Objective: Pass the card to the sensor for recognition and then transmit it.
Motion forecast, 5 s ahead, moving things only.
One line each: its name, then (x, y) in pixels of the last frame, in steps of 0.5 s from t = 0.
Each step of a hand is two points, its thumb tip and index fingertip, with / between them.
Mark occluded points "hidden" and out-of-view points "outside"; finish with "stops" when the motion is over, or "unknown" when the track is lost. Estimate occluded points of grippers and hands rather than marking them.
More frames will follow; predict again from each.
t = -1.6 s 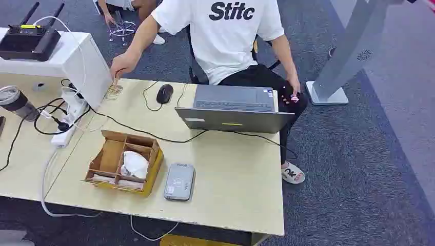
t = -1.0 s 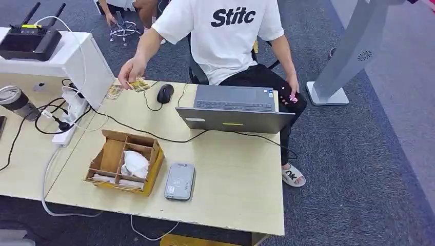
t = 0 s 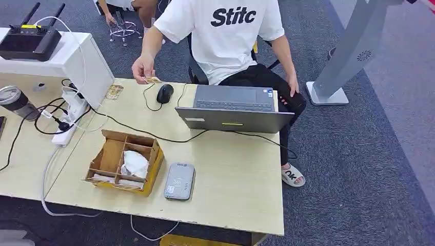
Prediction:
yellow printed card: (153, 80) (151, 78) (150, 77) (145, 79) (133, 82) (120, 83) (88, 84) (103, 87) (97, 84) (90, 83) (97, 85)
robot hand: outside outside outside outside outside (71, 113)/(39, 60) (95, 90)/(62, 37) (105, 98)/(88, 43) (95, 91)/(89, 63) (87, 87)/(86, 79) (94, 89)/(94, 80)
human hand on the left: (149, 77)/(145, 83) (147, 77)/(143, 83) (145, 76)/(142, 82) (140, 77)/(137, 83) (131, 79)/(125, 84) (119, 79)/(112, 84) (89, 76)/(80, 80) (102, 79)/(93, 82) (98, 78)/(90, 81) (104, 83)/(100, 90) (141, 99)/(128, 102)

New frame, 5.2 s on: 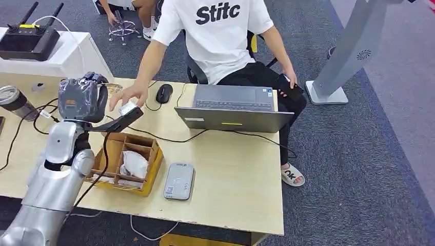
yellow printed card: (109, 87) (158, 99) (181, 123) (190, 142) (184, 149) hidden hidden hidden hidden hidden hidden
yellow cardboard box with dividers: (125, 164) (126, 159) (126, 152) (126, 148) stops
black smartphone: (290, 86) (290, 83) hidden hidden hidden (280, 91) stops
robot hand: (104, 88)/(104, 80) (163, 101)/(168, 90) (178, 125)/(182, 115) (186, 145)/(190, 135) (173, 171)/(178, 163) (155, 194)/(158, 188) (146, 183)/(148, 176) (137, 171)/(137, 164) (138, 163)/(138, 155) (155, 161)/(156, 153) (167, 163)/(168, 156)
human hand on the left: (139, 106)/(111, 109) (122, 127)/(102, 130) (129, 121)/(111, 129) (137, 115)/(120, 124) (145, 108)/(132, 113) (153, 106)/(148, 111) (164, 113)/(161, 119) (175, 119)/(174, 127) (169, 126)/(167, 136) (137, 137)/(130, 146) (130, 154)/(122, 162)
human hand on the right: (292, 88)/(289, 93) (292, 83)/(286, 91) (282, 80)/(286, 89) (274, 78)/(284, 87) (272, 79)/(281, 87) stops

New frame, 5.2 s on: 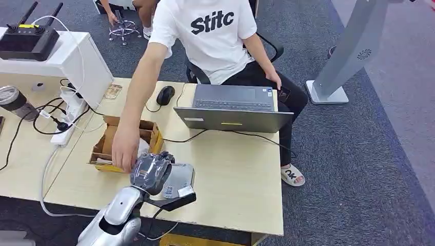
yellow printed card: hidden (171, 173) (173, 179) (152, 152) (100, 110) (45, 103) (21, 111) (18, 104) (53, 86) (123, 77) (132, 96)
robot hand: (170, 166)/(172, 158) (170, 176)/(173, 168) (170, 180)/(173, 173) (151, 155)/(153, 147) (97, 113)/(99, 106) (38, 107)/(40, 99) (13, 113)/(14, 105) (16, 110)/(13, 102) (40, 98)/(25, 78) (79, 95)/(46, 54) (80, 106)/(49, 61)
human hand on the left: (135, 163)/(127, 171) (154, 111)/(149, 118) (145, 94)/(142, 99) (142, 91)/(137, 98) (115, 88)/(111, 100) (61, 87)/(62, 106) (29, 97)/(34, 117) (21, 102)/(26, 118) (52, 84)/(54, 92) (116, 73)/(112, 77) (131, 88)/(125, 91)

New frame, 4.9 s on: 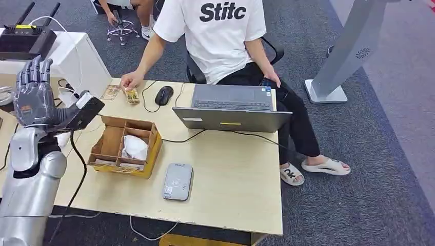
robot hand: (80, 103)/(50, 60) (81, 116)/(45, 68) (89, 140)/(67, 96) (97, 164)/(89, 123) (105, 179)/(103, 140) (107, 181)/(107, 143) (113, 183)/(114, 147) (109, 180)/(111, 143) (109, 175)/(111, 139) (116, 175)/(117, 138) (122, 177)/(123, 143)
human hand on the left: (130, 88)/(124, 90) (133, 91)/(127, 92) (134, 92)/(128, 93) (134, 92)/(128, 94) (134, 92)/(128, 94) (134, 92)/(128, 94) (134, 92)/(128, 94) (132, 91)/(126, 94) (140, 116)/(126, 122) (137, 119)/(125, 125) (136, 122)/(125, 127)

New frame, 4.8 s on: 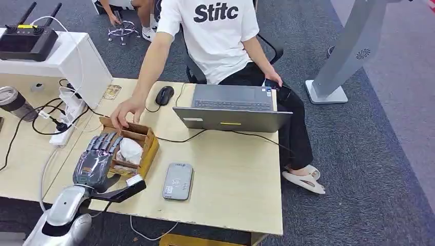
yellow printed card: (122, 171) (123, 171) (123, 169) (124, 166) (125, 163) (126, 159) hidden hidden hidden hidden hidden
black smartphone: (277, 89) (277, 89) (277, 89) (277, 89) (278, 91) (279, 92) (280, 93) (280, 94) (285, 95) (288, 96) (288, 96)
robot hand: (120, 175)/(121, 137) (124, 181)/(127, 151) (122, 182)/(126, 152) (116, 180)/(119, 144) (114, 177)/(118, 141) (114, 175)/(119, 138) (118, 171)/(121, 135) (120, 169)/(122, 132) (118, 173)/(122, 136) (116, 176)/(121, 141) (112, 175)/(117, 144)
human hand on the left: (136, 122)/(125, 127) (136, 122)/(126, 128) (134, 123)/(125, 129) (131, 124)/(123, 130) (131, 125)/(126, 134) (133, 126)/(130, 139) (139, 122)/(132, 136) (134, 116)/(121, 126) (123, 116)/(106, 123) (118, 118)/(99, 125) (117, 118)/(100, 125)
human hand on the right: (271, 80)/(281, 86) (271, 80)/(281, 86) (270, 80)/(280, 86) (270, 80)/(280, 86) (271, 80)/(281, 88) (272, 81)/(281, 89) (273, 82)/(282, 91) (273, 83)/(283, 92) (286, 88)/(285, 98) (296, 91)/(287, 104) (296, 92)/(287, 104)

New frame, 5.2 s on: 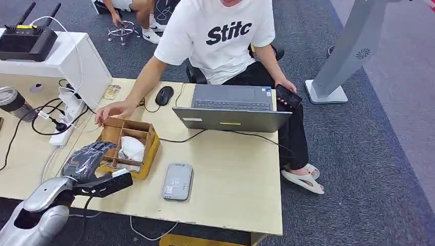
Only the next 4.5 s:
yellow printed card: hidden hidden hidden hidden (99, 156) (80, 131) (52, 102) hidden (127, 92) (132, 103)
robot hand: (111, 174)/(115, 145) (110, 170)/(114, 155) (111, 169)/(113, 159) (110, 167)/(110, 160) (101, 161)/(101, 153) (78, 133)/(79, 125) (51, 110)/(52, 101) (81, 122)/(79, 113) (103, 125)/(86, 90) (130, 138)/(103, 97)
human hand on the left: (117, 118)/(100, 125) (115, 118)/(100, 124) (115, 118)/(100, 124) (114, 117)/(99, 123) (112, 109)/(94, 114) (98, 97)/(82, 105) (53, 85)/(45, 95) (76, 110)/(65, 111) (128, 86)/(122, 89) (135, 97)/(127, 103)
human hand on the right: (296, 92)/(287, 105) (296, 92)/(287, 105) (296, 92)/(287, 105) (296, 92)/(287, 104) (296, 91)/(287, 104) (296, 90)/(287, 102) (296, 89)/(287, 101) (295, 88)/(287, 101) (295, 87)/(287, 100) (294, 82)/(287, 96)

